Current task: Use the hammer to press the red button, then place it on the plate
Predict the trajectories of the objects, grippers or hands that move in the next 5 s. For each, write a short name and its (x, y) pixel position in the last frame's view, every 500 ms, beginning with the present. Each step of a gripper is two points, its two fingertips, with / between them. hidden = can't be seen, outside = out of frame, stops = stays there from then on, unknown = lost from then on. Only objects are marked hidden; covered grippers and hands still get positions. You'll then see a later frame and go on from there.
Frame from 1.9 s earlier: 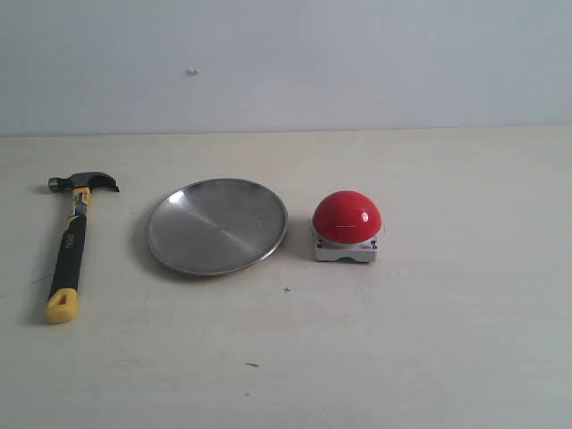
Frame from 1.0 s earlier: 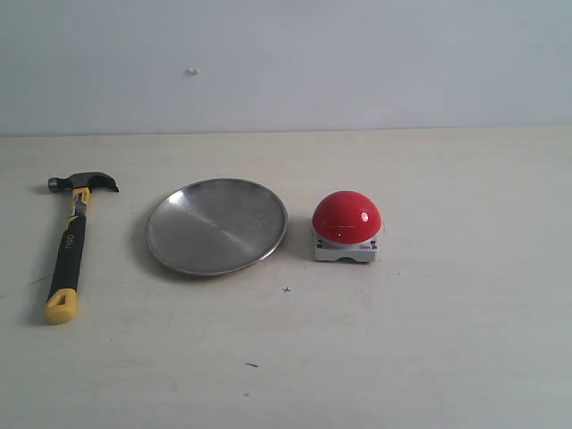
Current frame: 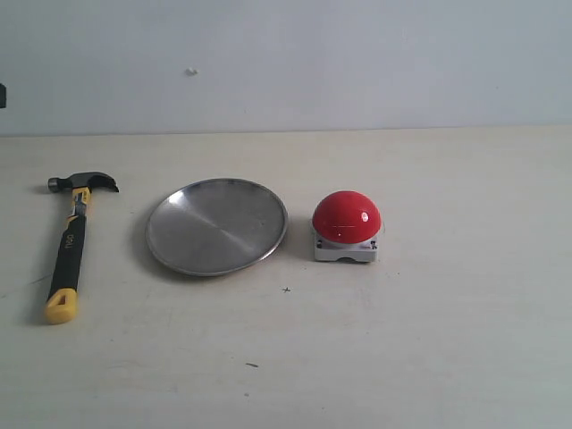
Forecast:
black and yellow claw hammer: (72, 241) (72, 241) (72, 241) (72, 241) (72, 241) (72, 241) (72, 241) (69, 241) (65, 240) (60, 239) (54, 237)
robot's left gripper: outside outside (28, 165)/(29, 165) (51, 159)/(76, 152) (56, 182)/(89, 175) (63, 193)/(95, 185) (63, 206)/(96, 199) (68, 208)/(90, 203) (68, 208)/(90, 204) (62, 189)/(83, 185) (59, 194)/(81, 190)

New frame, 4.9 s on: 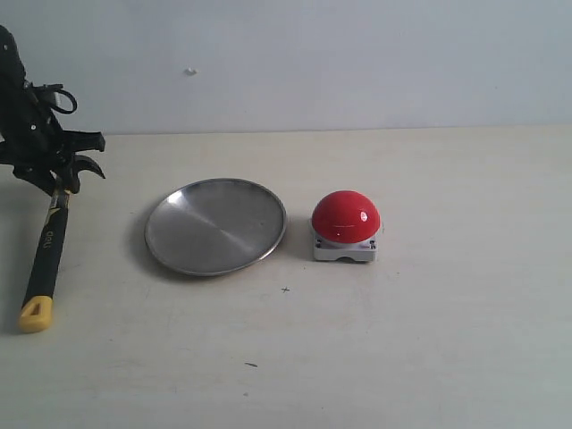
black and yellow claw hammer: (54, 239) (54, 230) (55, 223) (58, 224) (61, 207) (64, 190) (69, 172) (73, 155) (78, 132) (83, 139) (88, 155)
robot's left gripper: (58, 192)/(80, 189) (63, 195)/(85, 192) (66, 183)/(87, 180) (67, 174)/(88, 171) (64, 151)/(86, 148) (60, 135)/(82, 133) (63, 123)/(84, 120) (66, 106)/(87, 103) (58, 79)/(80, 75) (62, 97)/(83, 93) (69, 100)/(90, 95)
robot's right gripper: outside outside outside outside outside outside outside outside outside (555, 182)/(555, 182) (338, 179)/(338, 179)

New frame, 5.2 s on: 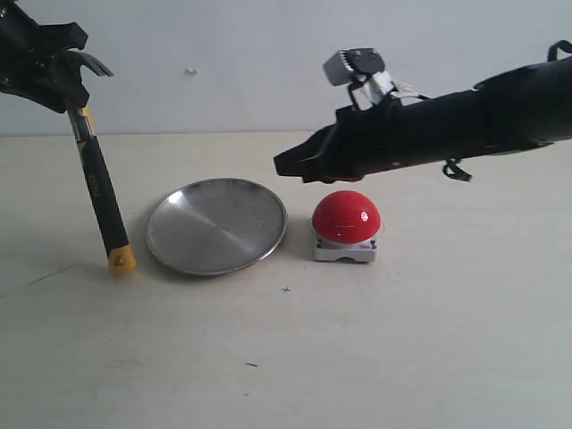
black and yellow claw hammer: (90, 161) (100, 163) (106, 171) (107, 189) (108, 186) (107, 179) (105, 174) stops
robot's left gripper: (67, 108)/(88, 102) (71, 113)/(92, 107) (80, 131)/(101, 124) (82, 136)/(102, 129) (83, 135)/(104, 128) (77, 124)/(98, 116) (71, 115)/(92, 107) stops
robot's right gripper: (276, 167)/(277, 167) (199, 178)/(212, 169) (178, 203)/(202, 184) (145, 227)/(177, 202) (112, 206)/(147, 188) (98, 218)/(134, 199) (90, 232)/(127, 210) (92, 249)/(128, 227) (93, 240)/(128, 220) (103, 234)/(120, 224) (102, 234)/(118, 224)

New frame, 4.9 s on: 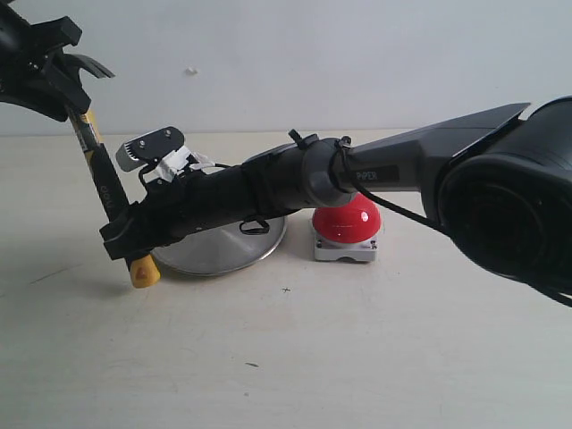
black and yellow claw hammer: (104, 170) (103, 178) (90, 209) (92, 187) (161, 142) (269, 117) (350, 160) (423, 218) (438, 235) (417, 219) (420, 196)
robot's left gripper: (70, 116)/(91, 108) (57, 119)/(93, 107) outside/(24, 88) outside outside outside outside outside outside stops
robot's right gripper: (101, 234)/(118, 225) (103, 238)/(119, 228) (107, 239)/(123, 229) (112, 224)/(127, 213) (156, 170)/(173, 159) (267, 152)/(287, 143) (403, 194)/(428, 189) (439, 270)/(464, 263) (438, 279)/(462, 271) (399, 255)/(422, 248) (415, 261)/(437, 253)

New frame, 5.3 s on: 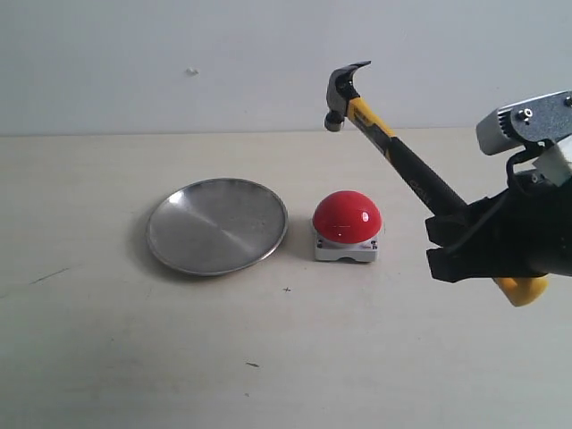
black and yellow claw hammer: (426, 182) (448, 212) (444, 221) (441, 205) (424, 264) (427, 178) (372, 144) (352, 90) (302, 90) (239, 139) (230, 171)
robot's right gripper: (426, 226)/(449, 218) (445, 248)/(469, 241) (440, 264)/(463, 257) (440, 225)/(463, 218) (427, 310)/(448, 303) (423, 220)/(445, 215) (351, 179)/(370, 179) (368, 129)/(389, 125) (285, 138)/(309, 133) (225, 177)/(247, 183) (202, 193)/(218, 204)

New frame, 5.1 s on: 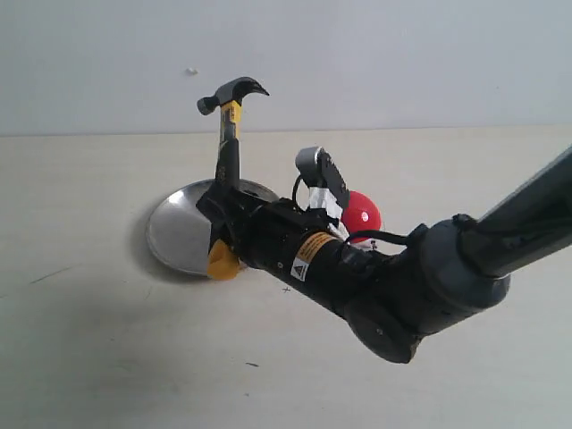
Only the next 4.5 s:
black and yellow claw hammer: (228, 177) (222, 201) (223, 212) (234, 214) (244, 211) (239, 215) (217, 214) (195, 213) (192, 223) (191, 224)
robot's right gripper: (201, 196)/(214, 208) (193, 205)/(202, 219) (196, 225)/(205, 240) (199, 223)/(206, 241) (189, 208)/(198, 236) (183, 218)/(191, 241) (151, 232)/(172, 248) (150, 235)/(170, 250) (158, 246)/(175, 262) (153, 245)/(177, 267)

